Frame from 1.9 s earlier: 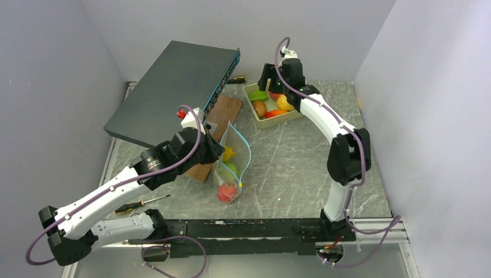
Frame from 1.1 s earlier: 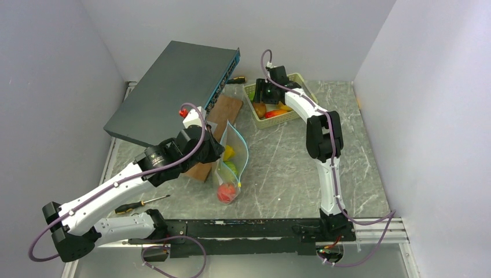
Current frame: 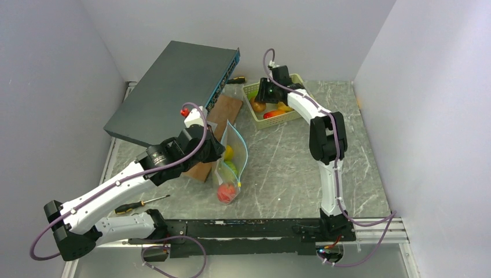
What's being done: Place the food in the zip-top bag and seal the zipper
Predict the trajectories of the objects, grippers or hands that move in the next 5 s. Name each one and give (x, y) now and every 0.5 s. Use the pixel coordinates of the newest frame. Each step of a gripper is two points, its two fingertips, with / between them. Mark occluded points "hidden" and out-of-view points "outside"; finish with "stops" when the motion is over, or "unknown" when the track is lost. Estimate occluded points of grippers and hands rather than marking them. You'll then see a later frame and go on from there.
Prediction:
brown potato: (259, 104) (260, 90) (242, 118) (230, 146) (233, 147) (230, 181) stops
robot's right gripper: (257, 101)/(264, 101) (261, 86)/(268, 87) (248, 107)/(255, 104) (233, 145)/(238, 139) (236, 147)/(242, 140) (236, 147)/(247, 136) (243, 125)/(259, 119) (275, 87)/(290, 90) (272, 87)/(287, 88) (275, 101)/(293, 101) (276, 104)/(292, 103)

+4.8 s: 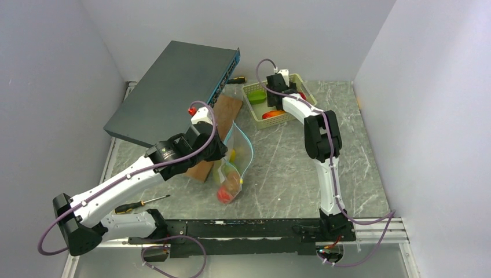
yellow lemon: hidden (282, 101) (269, 105) (257, 114) (246, 128) (238, 145) (236, 161) stops
robot's right gripper: (276, 104)/(292, 103) (275, 99)/(291, 99) (268, 93)/(284, 95) (246, 114)/(260, 111) (239, 137)/(243, 123) (239, 154)/(239, 139) (233, 159)/(238, 142) (232, 148)/(242, 133) (241, 88)/(262, 83) (274, 72)/(295, 75) (281, 90)/(300, 91)

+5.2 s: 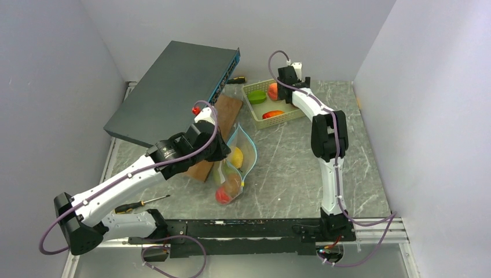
red-yellow apple: hidden hidden hidden hidden (259, 102) (243, 136) (237, 147) (238, 149) (238, 152) (238, 154) (239, 157)
robot's right gripper: (287, 97)/(305, 97) (287, 101)/(304, 101) (284, 100)/(299, 100) (275, 90)/(290, 93) (247, 108)/(260, 106) (237, 146)/(247, 133) (232, 157)/(243, 143) (234, 155)/(247, 138) (246, 125)/(267, 117) (270, 87)/(289, 93) (275, 84)/(293, 91)

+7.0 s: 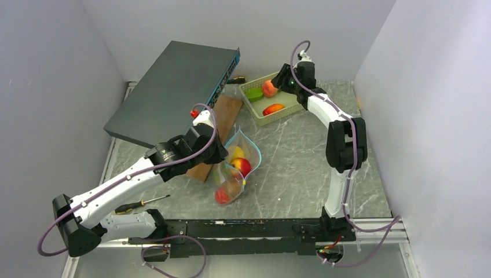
orange peach: (270, 88) (269, 88) (269, 87) (269, 86) (268, 85) (268, 85) (269, 84) (271, 85) (268, 97) (250, 114) (240, 138)
robot's right gripper: (272, 81)/(282, 85) (266, 79)/(281, 85) (265, 87)/(279, 92) (268, 92)/(273, 93) (272, 89)/(273, 89) (263, 79)/(277, 85) (263, 85)/(275, 90) (267, 83)/(280, 88) (261, 97)/(276, 100) (242, 123)/(257, 116) (233, 154)/(246, 139)

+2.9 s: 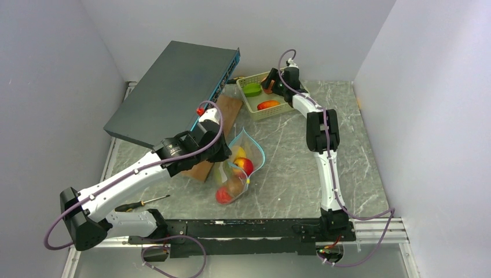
orange peach: (269, 84) (272, 84) (271, 94) (251, 110) (241, 134) (238, 152) stops
robot's right gripper: (263, 84)/(275, 90) (266, 84)/(279, 89) (263, 96)/(278, 100) (245, 116)/(260, 110) (234, 153)/(247, 138) (232, 156)/(248, 138) (238, 136)/(260, 125) (256, 102)/(278, 103) (255, 94)/(275, 95) (262, 88)/(280, 92) (275, 80)/(291, 88)

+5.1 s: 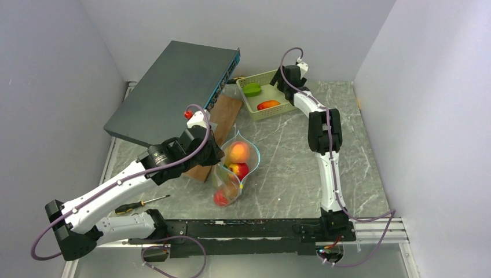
dark purple fruit: hidden hidden hidden hidden hidden (251, 123) (240, 157) (239, 169) (236, 173) (233, 176) (232, 176)
robot's right gripper: (274, 81)/(290, 90) (277, 78)/(289, 89) (280, 78)/(288, 87) (278, 71)/(287, 79) (258, 87)/(271, 91) (246, 125)/(260, 121) (235, 158)/(252, 152) (238, 158)/(260, 150) (236, 162)/(257, 152) (240, 180)/(260, 169) (230, 191)/(242, 185)

